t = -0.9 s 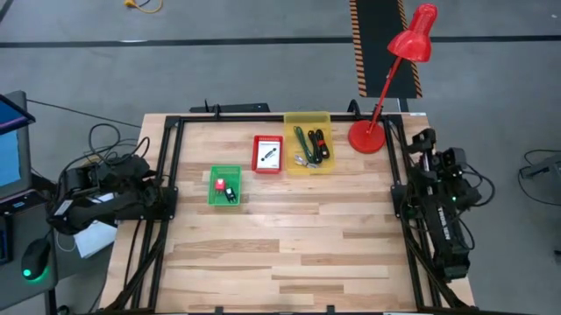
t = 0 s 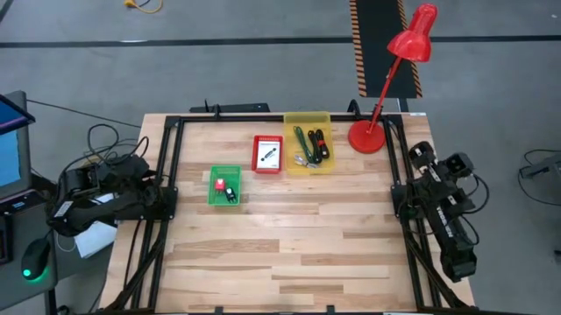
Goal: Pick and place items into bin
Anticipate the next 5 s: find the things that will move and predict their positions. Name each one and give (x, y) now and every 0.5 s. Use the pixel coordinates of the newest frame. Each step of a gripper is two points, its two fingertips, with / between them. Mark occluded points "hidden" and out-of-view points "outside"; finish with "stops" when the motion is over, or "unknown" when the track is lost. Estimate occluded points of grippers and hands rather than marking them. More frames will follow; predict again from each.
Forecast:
robot's left gripper: (159, 173)/(164, 180) (159, 173)/(164, 180) (160, 174)/(164, 180) (160, 174)/(164, 180) (160, 174)/(164, 180) (160, 174)/(164, 180) (160, 174)/(164, 180) (160, 174)/(164, 180) (160, 174)/(164, 181) (154, 168)/(160, 172) (168, 149)/(166, 159)
robot's right gripper: (431, 180)/(419, 162) (444, 113)/(445, 102) (427, 121)/(439, 121) (418, 111)/(431, 108) (380, 123)/(387, 117) (360, 147)/(368, 137) (349, 167)/(355, 156) stops

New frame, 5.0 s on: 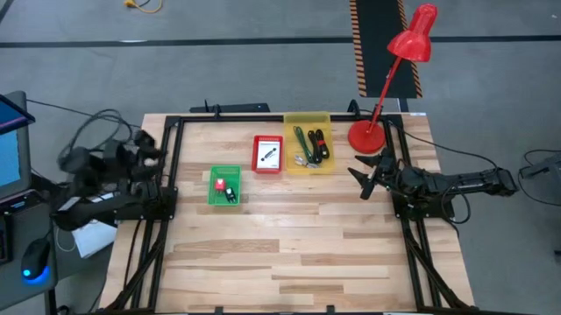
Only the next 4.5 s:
robot's left gripper: (168, 149)/(166, 159) (207, 153)/(209, 162) (214, 162)/(214, 172) (219, 169)/(220, 177) stops

